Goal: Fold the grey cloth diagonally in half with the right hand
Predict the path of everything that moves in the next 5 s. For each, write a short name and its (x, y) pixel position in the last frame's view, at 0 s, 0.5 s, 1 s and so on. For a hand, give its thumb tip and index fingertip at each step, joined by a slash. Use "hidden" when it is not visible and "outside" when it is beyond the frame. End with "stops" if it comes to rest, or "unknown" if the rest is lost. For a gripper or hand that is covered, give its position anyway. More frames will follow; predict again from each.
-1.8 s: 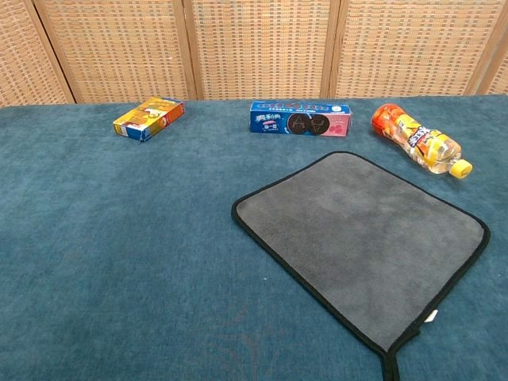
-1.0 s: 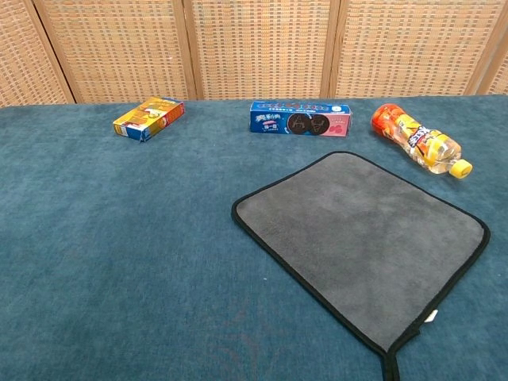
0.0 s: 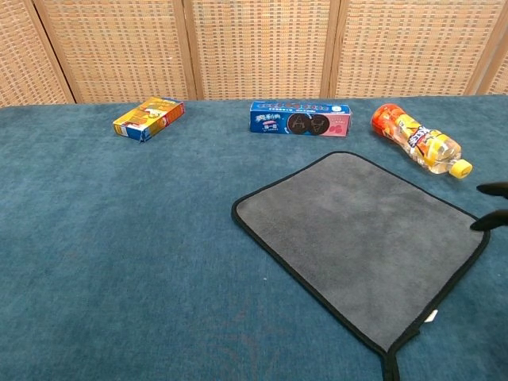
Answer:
grey cloth with green underside: (364, 240) (364, 240) (364, 240) (364, 240) (364, 240) (364, 240) (364, 240) (363, 237) (363, 234) (363, 232) (361, 227)
five-fingered robot hand: (506, 337)/(471, 228) (471, 356)/(430, 273) (436, 365)/(402, 287) (411, 368)/(381, 294) (397, 365)/(369, 294) (391, 363)/(367, 296) (387, 352)/(368, 294) (385, 335)/(374, 292) (383, 317)/(380, 290) (388, 307)/(387, 289) (381, 281)/(382, 264)

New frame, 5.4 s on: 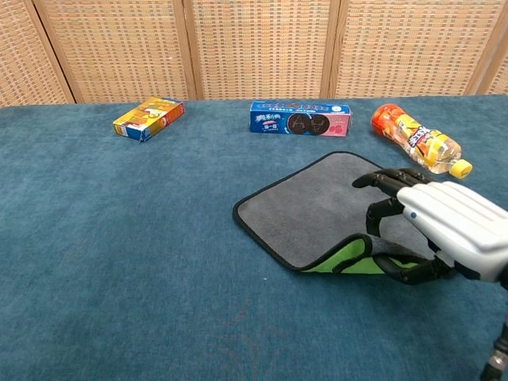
grey cloth with green underside: (359, 221) (358, 218) (357, 214) (356, 208) (356, 203) (356, 200) (357, 198) (357, 194) stops
five-fingered robot hand: (374, 257)/(375, 240) (366, 227)/(367, 212) (357, 204)/(357, 189) (350, 183)/(349, 168) (349, 167)/(349, 153) (349, 161)/(349, 148) (348, 157)/(348, 144) (348, 150)/(348, 138) (347, 148)/(347, 136) stops

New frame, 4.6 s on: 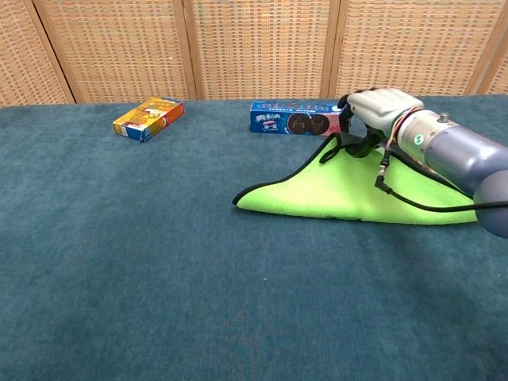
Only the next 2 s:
five-fingered robot hand: (345, 148)/(345, 135) (345, 147)/(344, 134) (349, 153)/(341, 138) (353, 156)/(339, 123) (364, 147)/(344, 94)

